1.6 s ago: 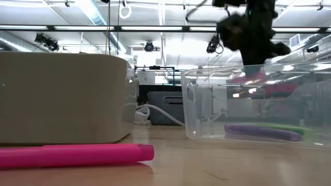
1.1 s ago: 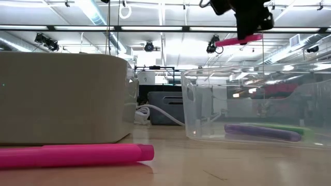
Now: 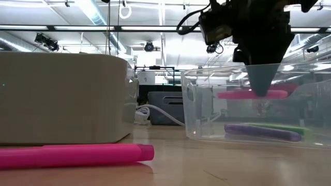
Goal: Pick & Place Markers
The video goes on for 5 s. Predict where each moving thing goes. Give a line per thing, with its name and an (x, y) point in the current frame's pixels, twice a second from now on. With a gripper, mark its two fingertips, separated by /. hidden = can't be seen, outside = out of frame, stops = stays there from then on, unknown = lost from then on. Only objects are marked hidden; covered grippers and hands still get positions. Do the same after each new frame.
light pink marker: (252, 95) (253, 106) (254, 117) (255, 128) stops
robot's right gripper: (261, 95)/(260, 96) (262, 93)/(256, 97) (264, 81)/(254, 86) (215, 5)/(211, 18) outside/(242, 17) (269, 39)/(258, 56) (281, 38)/(264, 57) (258, 27)/(250, 41) (253, 47)/(253, 57) (253, 56)/(255, 64) (253, 56)/(255, 64)

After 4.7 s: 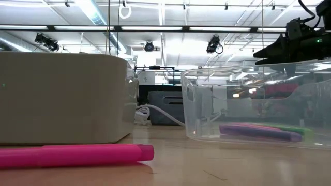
white plastic bin: (61, 98) (61, 98) (61, 98) (61, 98) (61, 98) (58, 99) (53, 101) (52, 99) (63, 100) stops
robot's left gripper: outside outside outside outside (44, 27)/outside (24, 94)/outside (14, 153)/outside outside outside (40, 62)/outside (102, 111)/(77, 107)

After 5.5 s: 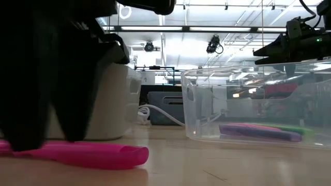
magenta marker: (60, 152) (58, 149) (58, 149) (58, 149) (58, 149) (58, 149) (58, 149) (58, 149) (58, 149) (57, 149) (43, 157)
robot's left gripper: (85, 139)/(50, 145) (65, 121)/(20, 117) (145, 83)/(140, 66) (146, 122)/(144, 123) (142, 124)/(138, 128) (168, 83)/(168, 80) (185, 86)/(186, 86) (157, 91)/(157, 91) (130, 145)/(130, 145) (90, 158)/(90, 158) (49, 155)/(49, 155)

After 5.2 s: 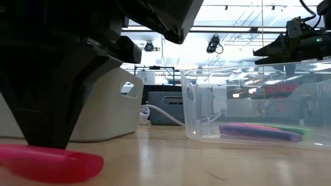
magenta marker: (34, 162) (18, 168) (23, 168) (23, 168) (23, 168) (23, 168) (23, 169) (19, 172) (39, 40) hidden hidden
white plastic bin: (64, 100) (64, 100) (64, 100) (64, 99) (65, 99) (65, 99) (53, 99) stops
robot's left gripper: (41, 156)/(41, 156) (15, 134)/outside (3, 130)/outside outside outside outside outside outside outside outside (67, 31)/(67, 30)

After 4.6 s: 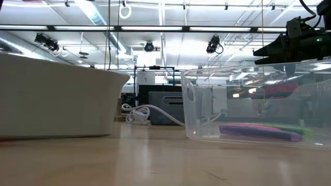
white plastic bin: (51, 98) (51, 98) (51, 98) (51, 98) (51, 98) (51, 98) (55, 100) (63, 101) stops
robot's left gripper: (86, 1)/outside (55, 36)/(54, 35) (22, 61)/(20, 61) (41, 66)/(39, 64) (15, 48)/(17, 48) outside outside outside outside outside outside

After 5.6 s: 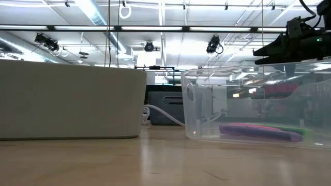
yellow marker: hidden hidden hidden hidden hidden (16, 35) (47, 44) (77, 54) hidden hidden hidden
robot's left gripper: outside outside outside outside outside outside (79, 11)/(79, 9) (74, 45)/(73, 43) (69, 89)/(68, 88) (61, 105)/(59, 104) (68, 102)/(63, 98)

